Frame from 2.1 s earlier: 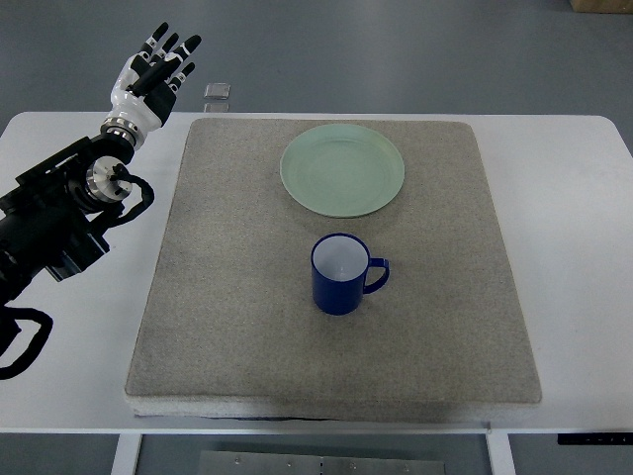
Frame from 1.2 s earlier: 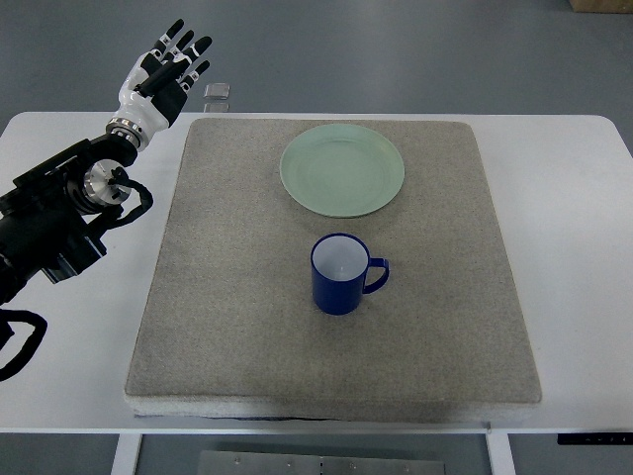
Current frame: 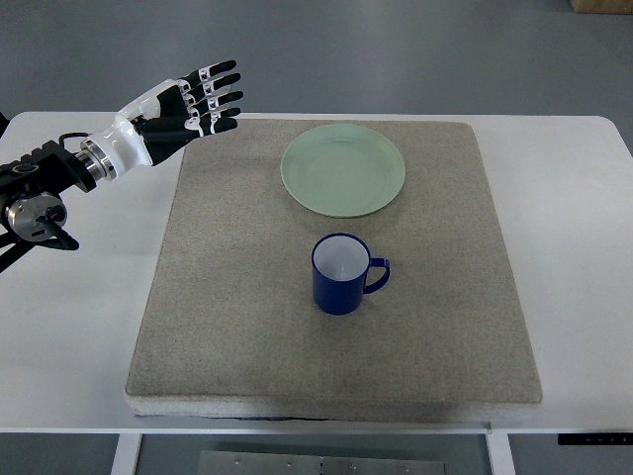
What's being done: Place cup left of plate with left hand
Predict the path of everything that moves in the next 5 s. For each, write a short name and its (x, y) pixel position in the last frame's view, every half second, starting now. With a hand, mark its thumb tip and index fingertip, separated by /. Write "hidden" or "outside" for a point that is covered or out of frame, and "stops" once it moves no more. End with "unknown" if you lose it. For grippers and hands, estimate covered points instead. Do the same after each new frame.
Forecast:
blue mug with white interior: (343, 274) (343, 274) (343, 274) (343, 274) (343, 274) (343, 274) (343, 274) (344, 273) (345, 273) (344, 272) (334, 233)
black and white robot hand: (234, 124)/(233, 64) (226, 204)/(261, 124) (245, 248)/(282, 170) (272, 271)/(308, 194) (303, 286)/(336, 209) (319, 292)/(349, 216) (335, 297)/(363, 223) (342, 296)/(369, 230) (347, 293)/(373, 238) (350, 289)/(376, 242) (342, 249)/(361, 201)

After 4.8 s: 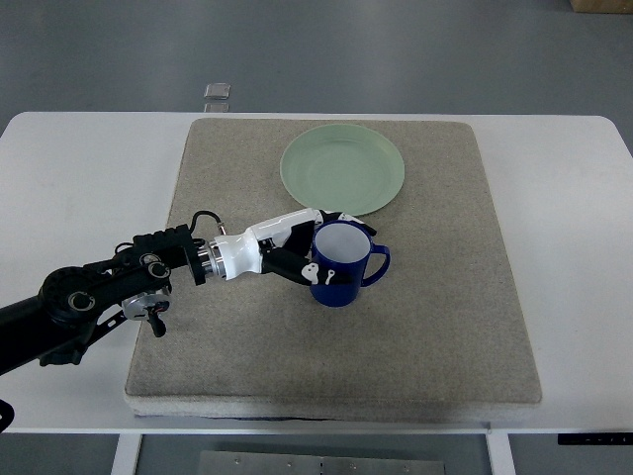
blue mug with white interior: (344, 263) (318, 191) (268, 162) (218, 133) (210, 136) (210, 145) (208, 149) (206, 159) stops
black and white robot hand: (350, 279)/(375, 234) (331, 205)/(341, 154) (285, 172)/(287, 123) (239, 138)/(233, 92) (232, 139)/(222, 96) (232, 148)/(221, 106) (230, 150)/(217, 110) (227, 160)/(214, 121) (227, 158)/(201, 108) (222, 139)/(186, 83) (192, 74)/(146, 20)

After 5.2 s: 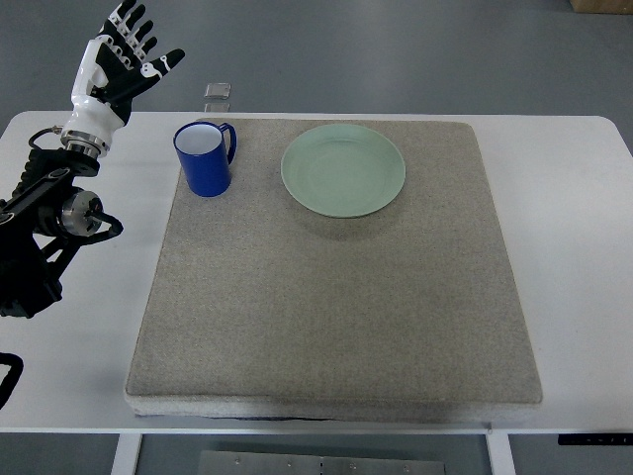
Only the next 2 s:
black and white robot hand: (182, 53)/(133, 0) (165, 19)/(122, 0) (155, 7)/(112, 0) (165, 5)/(123, 0) (171, 4)/(130, 0)

